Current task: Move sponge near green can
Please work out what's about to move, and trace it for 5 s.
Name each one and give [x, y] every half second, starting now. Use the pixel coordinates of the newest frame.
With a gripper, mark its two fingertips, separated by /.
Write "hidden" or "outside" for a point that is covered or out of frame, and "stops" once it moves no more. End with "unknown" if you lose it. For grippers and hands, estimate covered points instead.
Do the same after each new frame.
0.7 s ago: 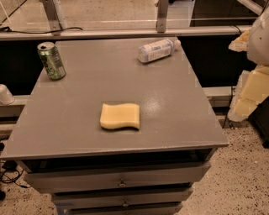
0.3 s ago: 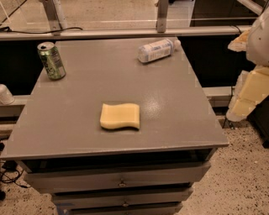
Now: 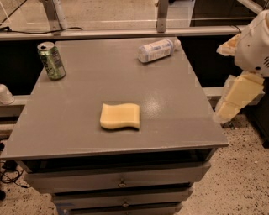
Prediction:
yellow sponge: [120, 116] [120, 116] [120, 116] [120, 116] [120, 116] [120, 114] [119, 112] [118, 109] [113, 95] [109, 84] [107, 81]
robot gripper: [217, 119]/[218, 51] [179, 126]/[182, 60] [165, 128]/[169, 63] [160, 129]/[168, 66] [150, 131]/[167, 74] [139, 129]/[154, 84] [129, 126]/[141, 94] [121, 121]/[131, 100] [118, 106]/[126, 87] [115, 94]/[123, 76] [112, 91]/[120, 73]

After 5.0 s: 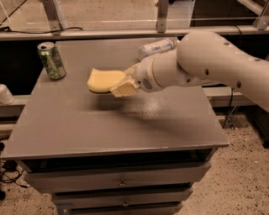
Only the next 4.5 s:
yellow sponge: [107, 81] [100, 74] [91, 71] [81, 69] [76, 69] [75, 70] [77, 73] stops
robot gripper: [112, 91]/[120, 73] [104, 83]/[112, 67] [95, 79]/[102, 64] [86, 77]/[93, 62] [81, 76]/[88, 62] [79, 78]/[87, 61] [77, 82]/[88, 60] [77, 85]/[95, 58] [91, 86]/[111, 56] [105, 86]/[126, 55]

